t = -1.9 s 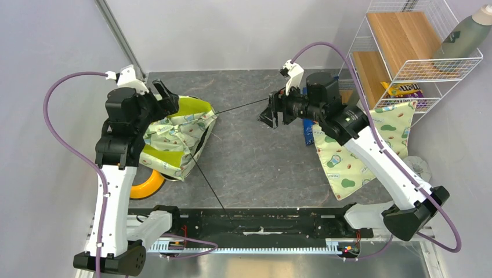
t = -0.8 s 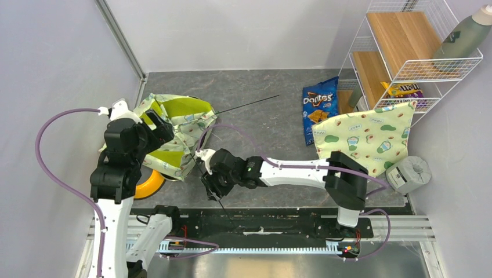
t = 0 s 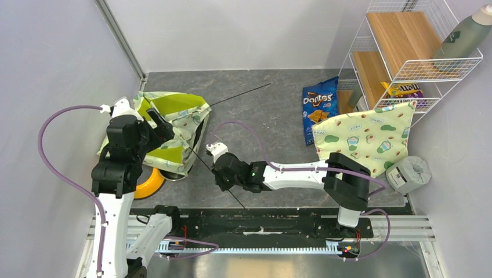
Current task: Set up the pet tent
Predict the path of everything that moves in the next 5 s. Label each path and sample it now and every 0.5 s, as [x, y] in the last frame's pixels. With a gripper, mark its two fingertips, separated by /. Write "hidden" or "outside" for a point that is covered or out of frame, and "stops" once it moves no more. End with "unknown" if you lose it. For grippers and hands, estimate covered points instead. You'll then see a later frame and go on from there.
green patterned pet tent with poles: [165, 131] [183, 108] [184, 110] [184, 110] [184, 110] [183, 108] [178, 105] [174, 101] [173, 98] [174, 97] [174, 90]
robot's left gripper: [149, 135]/[170, 124] [156, 134]/[175, 123] [160, 136]/[178, 125] [160, 139]/[181, 128] [163, 141]/[182, 131] [165, 146]/[183, 136] [174, 149]/[189, 143] [179, 147]/[192, 142] [183, 139]/[191, 136] [185, 136]/[187, 136] [187, 127]/[187, 127]
robot's right gripper: [216, 182]/[216, 182] [222, 166]/[222, 166] [218, 162]/[224, 159] [223, 180]/[236, 172] [236, 192]/[240, 189] [238, 189]/[238, 189] [224, 163]/[224, 163] [214, 155]/[214, 155] [209, 147]/[209, 147] [206, 145]/[206, 145] [200, 135]/[200, 135]

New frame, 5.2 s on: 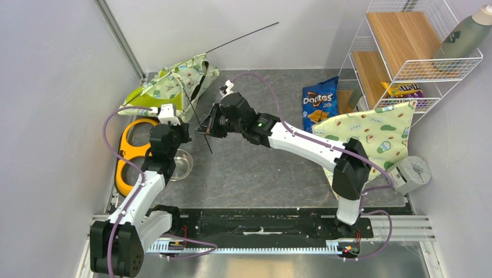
green patterned pet tent with poles: [174, 87] [168, 81] [166, 79] [165, 81] [167, 84] [181, 79] [207, 71] [207, 71] [203, 66] [201, 64] [204, 67]
robot's left gripper: [188, 123]/[188, 123] [189, 125]/[189, 125] [189, 122]/[189, 122] [193, 122]/[193, 122] [200, 124]/[200, 124] [206, 118]/[206, 118] [220, 119]/[220, 119] [221, 122]/[221, 122] [216, 118]/[216, 118] stops
robot's right gripper: [197, 131]/[197, 131] [188, 119]/[188, 119] [187, 113]/[187, 113] [198, 111]/[198, 111] [195, 119]/[195, 119] [196, 111]/[196, 111] [207, 107]/[207, 107] [220, 110]/[220, 110] [207, 99]/[207, 99] [203, 90]/[203, 90] [204, 89]/[204, 89]

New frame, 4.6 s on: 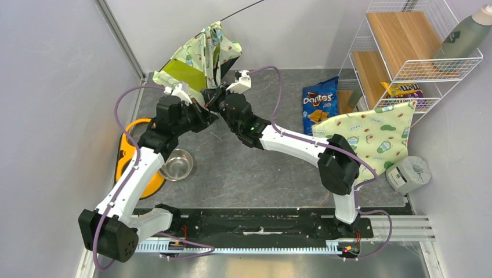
green patterned pet tent with poles: [201, 64] [205, 69] [210, 74] [215, 79] [219, 82] [220, 81] [217, 81] [215, 78] [214, 75] [221, 62] [226, 54]
robot's left gripper: [218, 117]/[218, 117] [217, 118]/[217, 118] [216, 127]/[216, 127] [213, 133]/[213, 133] [214, 134]/[214, 134] [215, 134]/[215, 134] [215, 134]/[215, 134] [215, 134]/[215, 134] [213, 129]/[213, 129] [208, 137]/[208, 137] [203, 134]/[211, 132]
robot's right gripper: [204, 89]/[204, 89] [204, 91]/[204, 91] [206, 105]/[209, 105] [205, 120]/[215, 119] [208, 124]/[217, 124] [208, 125]/[217, 127] [212, 126]/[214, 127] [212, 122]/[212, 122] [210, 111]/[210, 111] [220, 90]/[220, 90] [221, 86]/[221, 86]

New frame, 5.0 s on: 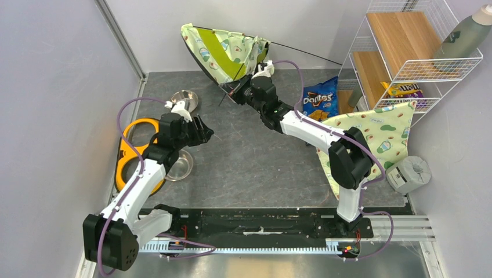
green patterned pet tent with poles: [226, 55] [223, 52] [220, 49] [220, 48] [220, 47] [220, 47] [219, 49] [219, 51] [217, 56] [216, 59] [214, 62]
green patterned square mat: [363, 146] [359, 148] [356, 150] [350, 156] [346, 159] stops
robot's left gripper: [202, 133]/[212, 131] [205, 112]/[219, 111] [220, 93]/[232, 95] [227, 81]/[238, 84] [231, 81]/[243, 84] [231, 76]/[233, 77] [234, 81]/[234, 81] [227, 92]/[227, 92] [220, 99]/[220, 99] [216, 103]/[216, 103] [214, 106]/[214, 106]
robot's right gripper: [221, 86]/[221, 86] [217, 73]/[217, 73] [214, 72]/[214, 72] [214, 71]/[214, 71] [213, 71]/[213, 71] [212, 71]/[212, 71] [213, 70]/[213, 70] [215, 71]/[215, 71] [217, 73]/[217, 73] stops

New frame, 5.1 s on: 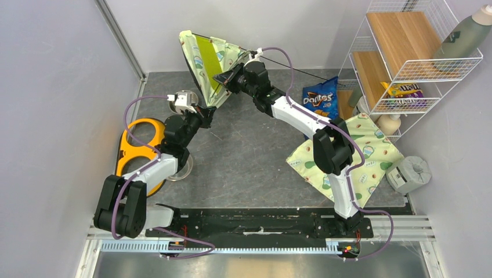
green patterned pet tent with poles: [213, 63] [212, 63] [212, 62] [213, 62] [210, 62] [199, 64] [196, 67] [207, 89] [217, 99] stops
robot's left gripper: [214, 106]/[214, 106] [214, 107]/[214, 107] [214, 106]/[214, 106] [217, 107]/[217, 107] [219, 107]/[219, 107] [216, 108]/[219, 108] [197, 108]/[209, 109] [172, 104]/[192, 100] [164, 97]/[185, 91] [167, 101]/[188, 95] [165, 103]/[185, 98]
robot's right gripper: [216, 77]/[216, 77] [217, 79]/[217, 79] [217, 84]/[217, 84] [216, 84]/[216, 84] [214, 85]/[214, 85] [208, 93]/[208, 93] [209, 101]/[209, 101] [224, 127]/[225, 127] [229, 144]/[243, 137] [246, 109]/[264, 108] [246, 98]/[259, 99]

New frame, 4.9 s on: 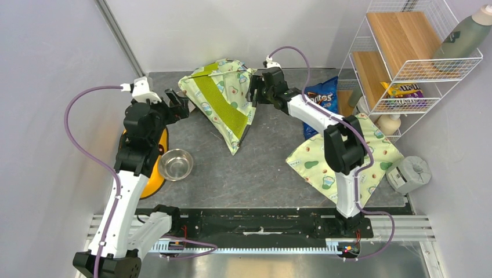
green patterned pet tent with poles: [221, 98] [220, 98] [220, 116] [230, 122] [234, 125] [235, 123] [229, 115] stops
steel pet bowl: [184, 102] [184, 102] [184, 102] [184, 102] [184, 102] [184, 102] [170, 108] [166, 111] stops
robot's left gripper: [165, 102]/[186, 97] [154, 108]/[175, 100] [147, 114]/[167, 105] [179, 124]/[197, 121] [198, 128]/[213, 128] [207, 134]/[212, 134] [212, 132]/[212, 132] [213, 132]/[213, 132] [203, 128]/[208, 128] [193, 141]/[200, 140] [196, 150]/[202, 148]
robot's right gripper: [246, 97]/[261, 98] [249, 98]/[249, 98] [241, 108]/[241, 108] [247, 116]/[247, 116] [250, 122]/[250, 122] [252, 120]/[254, 119] [251, 108]/[266, 102] [226, 125]/[236, 122] [210, 130]/[221, 128] [210, 139]/[213, 138] [208, 136]/[211, 135]

